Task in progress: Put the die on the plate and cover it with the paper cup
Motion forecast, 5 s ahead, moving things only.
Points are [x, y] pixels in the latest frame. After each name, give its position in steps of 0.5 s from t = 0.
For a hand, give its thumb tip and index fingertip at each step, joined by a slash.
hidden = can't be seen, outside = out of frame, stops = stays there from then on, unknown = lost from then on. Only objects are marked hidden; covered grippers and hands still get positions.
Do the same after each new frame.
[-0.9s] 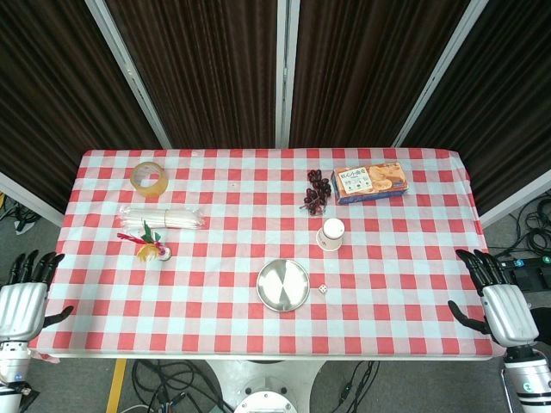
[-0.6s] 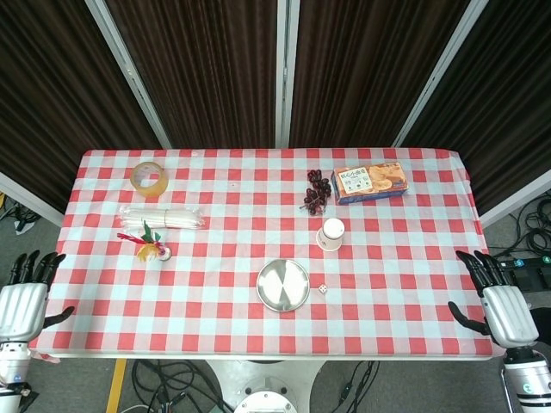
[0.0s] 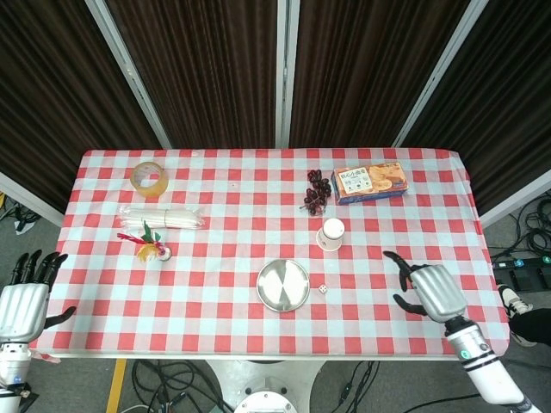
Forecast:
small white die: [323, 289] [323, 289] [323, 289] [319, 286] [291, 285] [282, 285] [280, 284] [280, 284] [280, 284] hidden hidden
white paper cup: [331, 235] [331, 235] [331, 235] [331, 235] [331, 235] [331, 235] [331, 235] [331, 234] [325, 236] [299, 264] [280, 281]
right robot hand: [394, 295]/[383, 252] [338, 298]/[327, 279] [328, 296]/[319, 282] [321, 290]/[315, 281] [293, 289]/[287, 282] [309, 269]/[302, 241] [340, 249]/[336, 203] [342, 244]/[344, 202] [326, 243]/[322, 219] [301, 273]/[292, 250] [282, 291]/[269, 270]

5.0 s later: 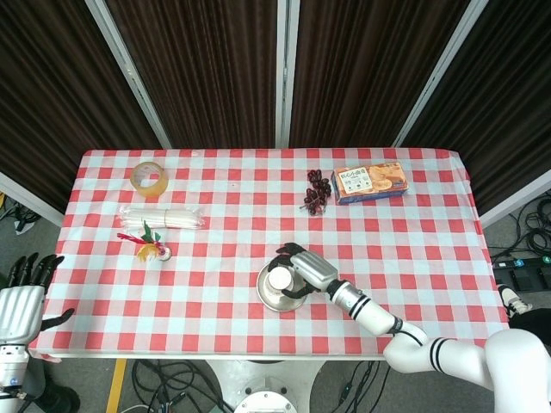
white paper cup: [280, 281] [277, 286] [277, 288] [281, 281] [281, 281] [280, 281] [278, 286] [277, 288] [276, 284] [312, 254] [327, 243]
right robot hand: [282, 291]/[269, 270] [281, 296]/[266, 275] [282, 300]/[267, 280] [283, 291]/[270, 269] [284, 291]/[270, 269] [283, 291]/[269, 270] [281, 297]/[266, 276] [281, 299]/[265, 280] [279, 294]/[265, 273] [314, 264]/[303, 241] [355, 247]/[348, 214]

